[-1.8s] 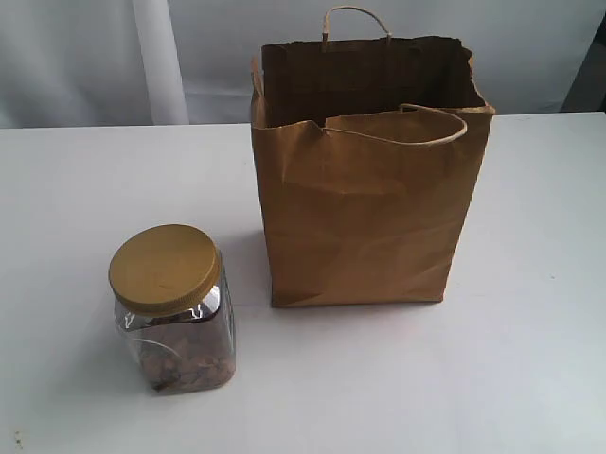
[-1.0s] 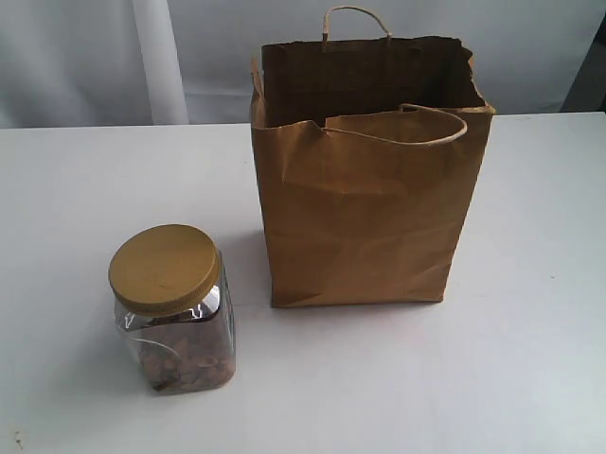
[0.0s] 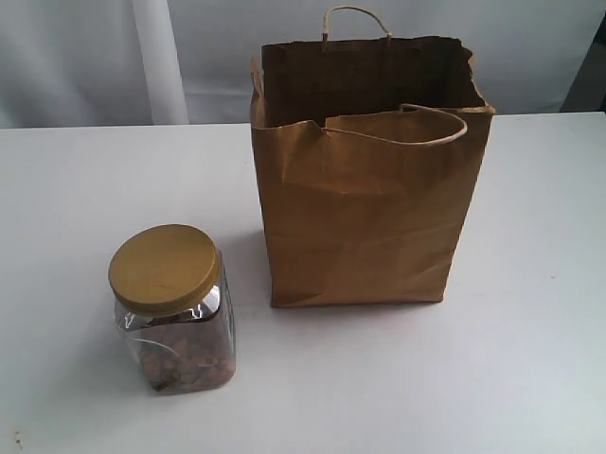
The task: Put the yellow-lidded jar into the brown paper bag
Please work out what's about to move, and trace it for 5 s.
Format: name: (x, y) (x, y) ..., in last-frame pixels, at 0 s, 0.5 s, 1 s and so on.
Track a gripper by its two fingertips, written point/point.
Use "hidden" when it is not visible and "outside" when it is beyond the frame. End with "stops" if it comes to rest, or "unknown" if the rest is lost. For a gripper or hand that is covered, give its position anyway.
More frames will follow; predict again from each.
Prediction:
robot's right gripper: outside (309, 133)/(309, 133) (87, 208)/(87, 208) (103, 236)/(103, 236) (70, 241)/(149, 205) (57, 243)/(174, 185) (53, 241)/(182, 184) (66, 268)/(187, 213) (80, 275)/(195, 222) (98, 279)/(206, 228) (103, 303)/(208, 253)

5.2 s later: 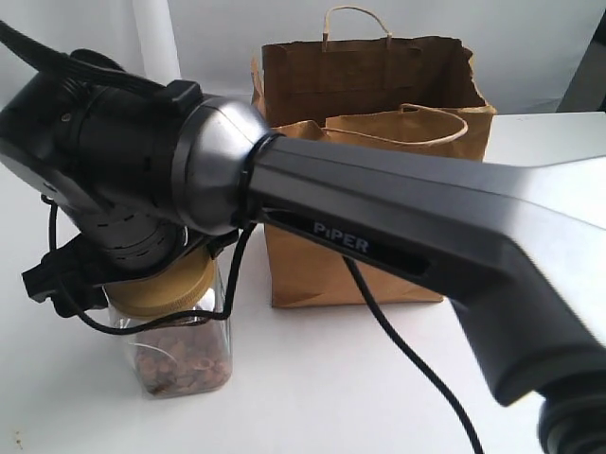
yellow-lidded clear jar: (171, 312) (157, 315) (122, 257) (197, 170) (298, 76) (383, 0) (336, 5) (341, 33) (341, 75) (346, 102) hidden
robot's right gripper: (104, 303)/(205, 255) (91, 293)/(195, 250) (41, 232)/(171, 189) (36, 30)/(209, 4) outside outside outside outside outside (276, 76)/(363, 29) (293, 152)/(368, 124)

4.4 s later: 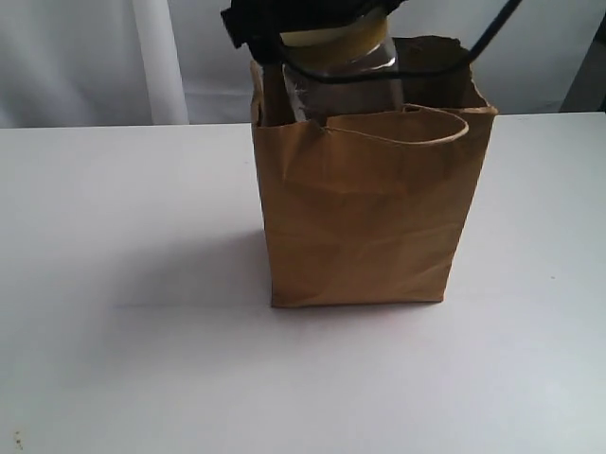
brown paper bag: (366, 172) (362, 172) (358, 172) (353, 171) stops
robot's right gripper: (279, 51)/(373, 7) (294, 134)/(371, 106) (294, 180)/(364, 151) (290, 183)/(360, 157) (290, 184)/(360, 157) (290, 187)/(361, 159) (286, 172)/(360, 145) (283, 69)/(374, 47) outside outside outside

